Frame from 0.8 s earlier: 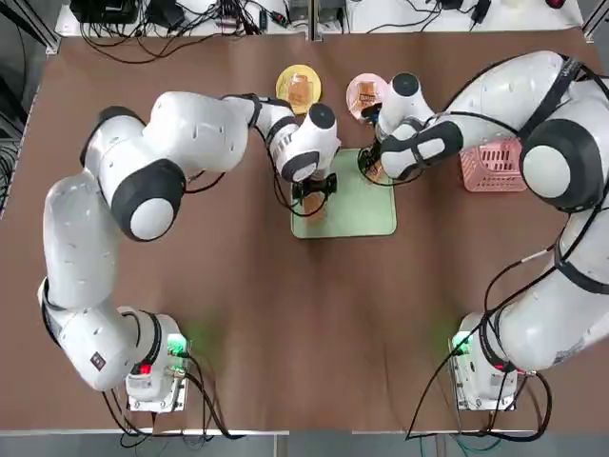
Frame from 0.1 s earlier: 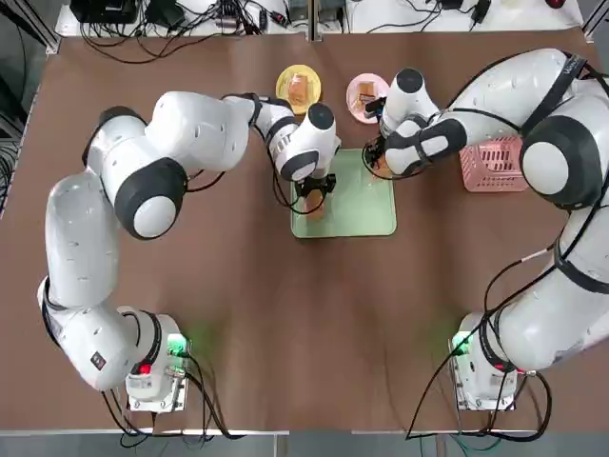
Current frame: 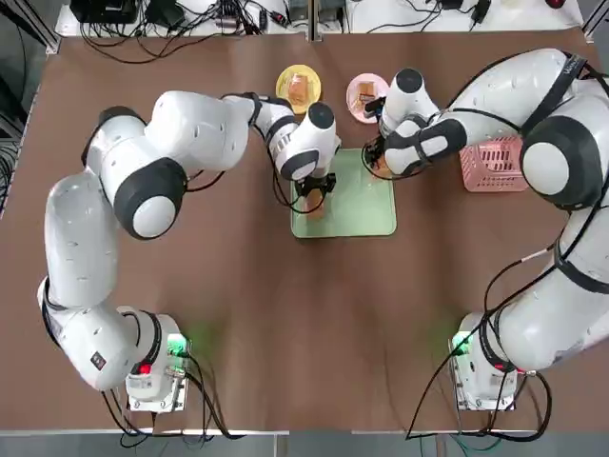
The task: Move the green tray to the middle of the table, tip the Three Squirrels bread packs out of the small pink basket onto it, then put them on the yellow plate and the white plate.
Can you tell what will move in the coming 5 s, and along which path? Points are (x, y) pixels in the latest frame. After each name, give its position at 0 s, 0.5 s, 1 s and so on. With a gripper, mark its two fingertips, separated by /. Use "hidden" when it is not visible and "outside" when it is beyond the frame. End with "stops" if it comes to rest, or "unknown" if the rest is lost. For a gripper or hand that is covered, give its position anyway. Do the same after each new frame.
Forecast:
wrapped bread pack: (314, 203) (301, 146) (292, 103) (288, 76) (291, 73) (295, 74) stops
wrapped bread pack: (382, 165) (382, 150) (379, 112) (375, 84) (369, 81) stops
left gripper: (304, 199)/(324, 196) (290, 142)/(313, 139) (281, 97)/(303, 93) (277, 68)/(298, 64) (281, 66)/(301, 62) (285, 70)/(305, 69) (286, 71)/(306, 69) (286, 72)/(306, 70) (286, 72)/(307, 70) stops
right gripper: (372, 162)/(392, 163) (371, 144)/(392, 145) (370, 105)/(390, 106) (367, 75)/(386, 77) (361, 72)/(381, 74) (359, 78)/(378, 79) (358, 79)/(377, 80) (358, 79)/(377, 80) (357, 79)/(377, 80) (356, 77)/(380, 78) (356, 74)/(382, 76)

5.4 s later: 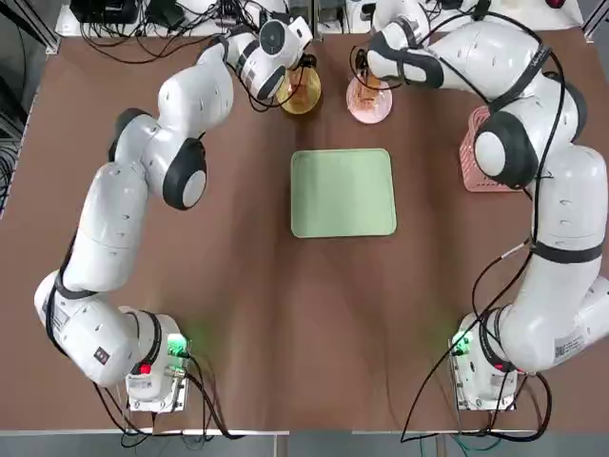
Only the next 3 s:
left gripper: (285, 70)/(311, 69) (281, 61)/(305, 62) (247, 45)/(276, 51) outside outside outside outside
right gripper: (360, 68)/(384, 70) (372, 49)/(398, 50) (419, 19)/(447, 22) outside (517, 24)/(553, 23) (517, 26)/(553, 25) (517, 20)/(553, 21)

